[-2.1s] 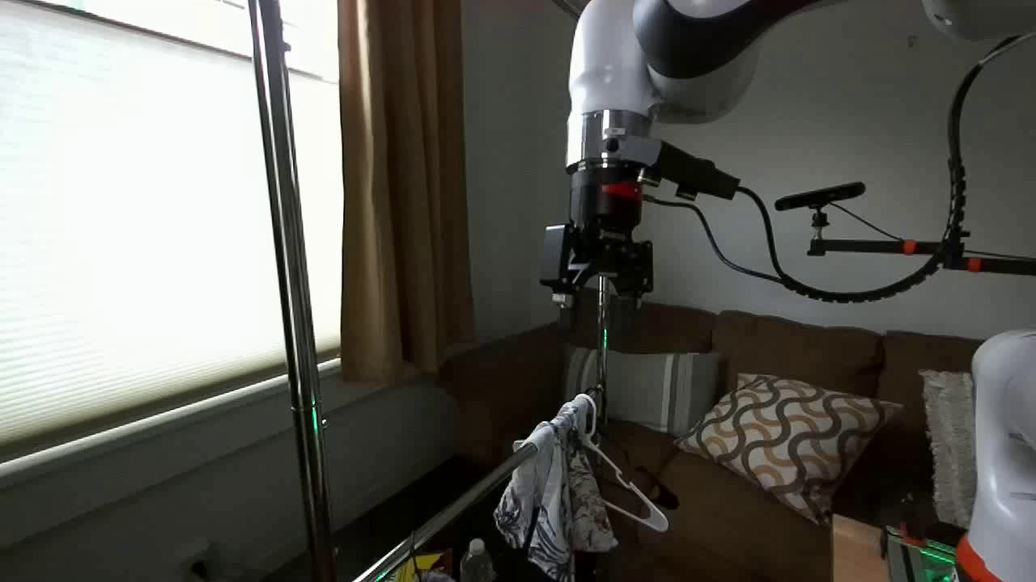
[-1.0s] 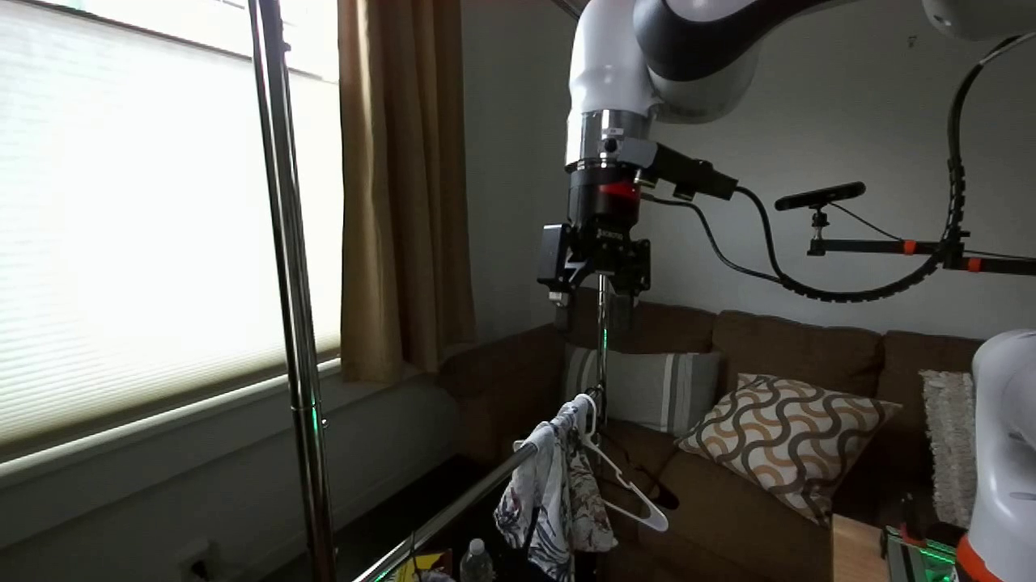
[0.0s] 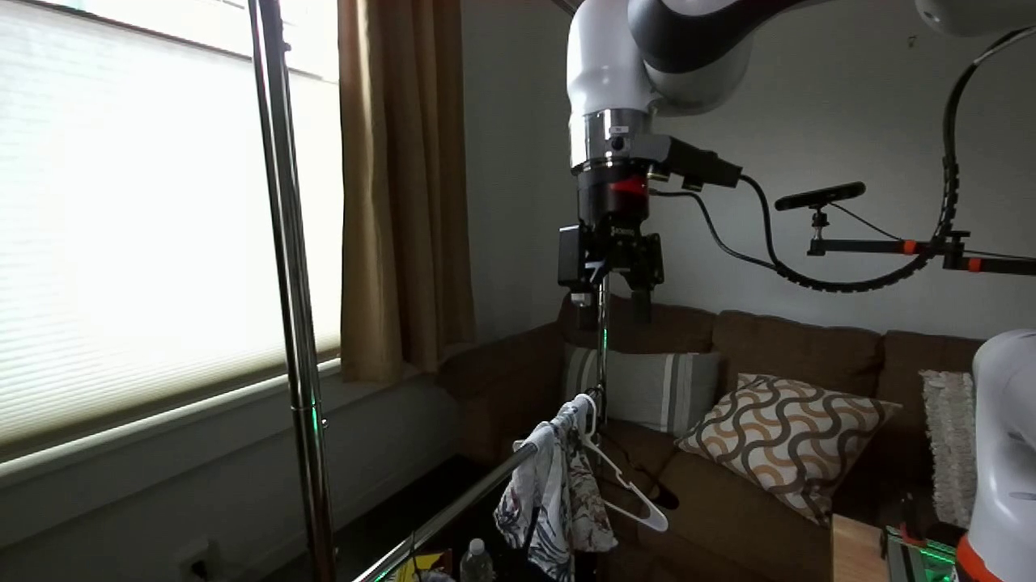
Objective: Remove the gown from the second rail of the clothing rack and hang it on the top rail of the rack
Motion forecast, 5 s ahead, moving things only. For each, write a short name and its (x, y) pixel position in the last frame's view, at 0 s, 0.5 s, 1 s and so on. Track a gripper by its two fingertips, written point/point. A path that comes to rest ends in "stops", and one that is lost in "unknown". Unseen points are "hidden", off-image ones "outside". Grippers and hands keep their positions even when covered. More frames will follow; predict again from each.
gripper: (640, 323)/(593, 331) (640, 323)/(593, 330) (640, 323)/(593, 330) (640, 323)/(593, 330) (640, 323)/(593, 330) (632, 407)/(564, 430) (573, 575)/outside outside outside outside outside

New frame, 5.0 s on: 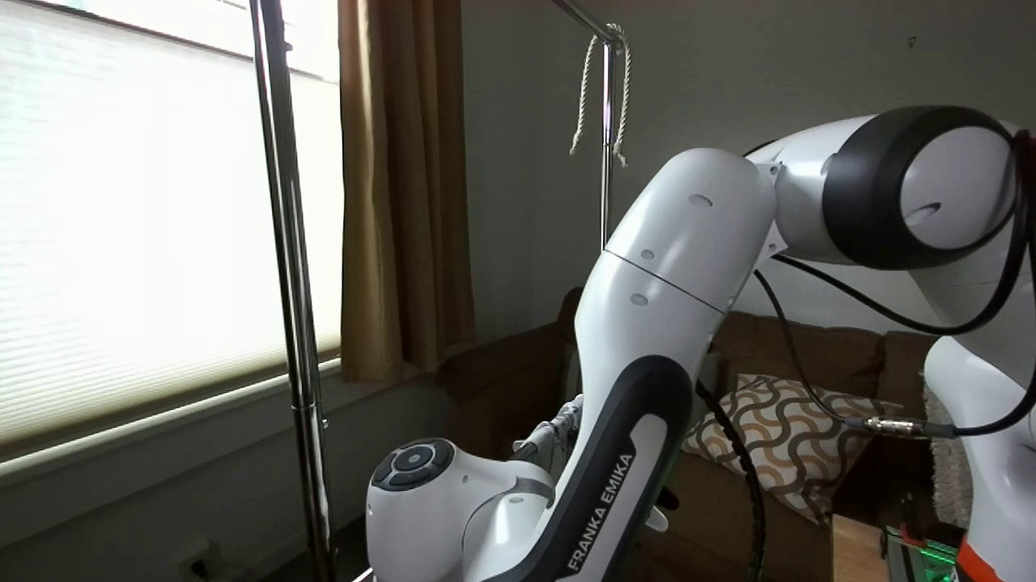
gray fleece gown with hanger: hidden hidden hidden hidden (511, 552) (562, 530) (629, 465) (637, 408) (628, 327) (571, 286) (541, 287)
gripper: outside outside outside outside outside (597, 570)/(594, 574) (598, 362)/(595, 364) (604, 261)/(601, 262) (584, 107)/(582, 107) outside outside

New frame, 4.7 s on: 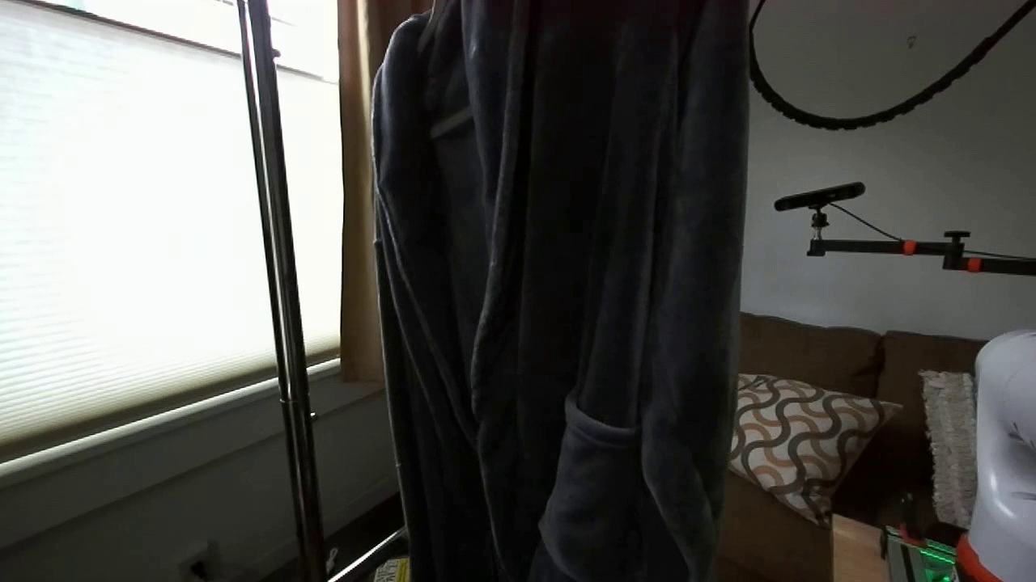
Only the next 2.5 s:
gray fleece gown with hanger: (562, 288) (523, 286) (491, 286) (477, 291) (444, 294) (453, 300)

